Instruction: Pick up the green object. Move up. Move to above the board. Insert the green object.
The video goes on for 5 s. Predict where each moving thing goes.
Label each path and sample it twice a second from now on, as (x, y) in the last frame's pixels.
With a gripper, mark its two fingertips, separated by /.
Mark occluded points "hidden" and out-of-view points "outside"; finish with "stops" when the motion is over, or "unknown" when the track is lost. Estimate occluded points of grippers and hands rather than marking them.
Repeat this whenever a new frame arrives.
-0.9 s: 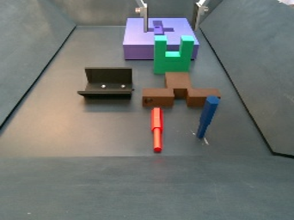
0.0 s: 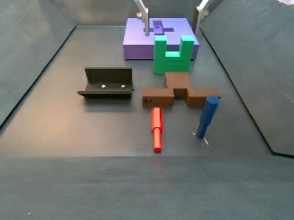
green U-shaped block: (173, 55) (173, 55) (173, 55) (173, 55) (173, 55) (173, 55) (173, 55) (170, 54) (168, 53) (167, 52) (167, 47)
gripper: (147, 33)/(191, 32) (135, 23)/(174, 23) (128, 24)/(163, 25) (133, 32)/(165, 32) (139, 36)/(170, 36) (140, 46)/(169, 46) (140, 48)/(170, 47) (148, 47)/(161, 47) (148, 46)/(161, 46) (147, 44)/(160, 45) (145, 42)/(158, 42)

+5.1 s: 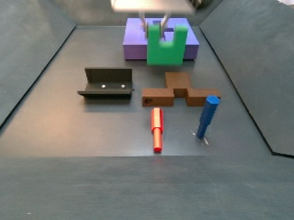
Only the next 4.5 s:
green U-shaped block: (167, 45) (170, 17) hidden hidden hidden (156, 0) (153, 8) (157, 11) (163, 13) (161, 13)
gripper: (146, 35)/(159, 35) outside outside outside outside outside outside (139, 4)/(150, 4) (145, 6)/(156, 6) (144, 6)/(155, 6)

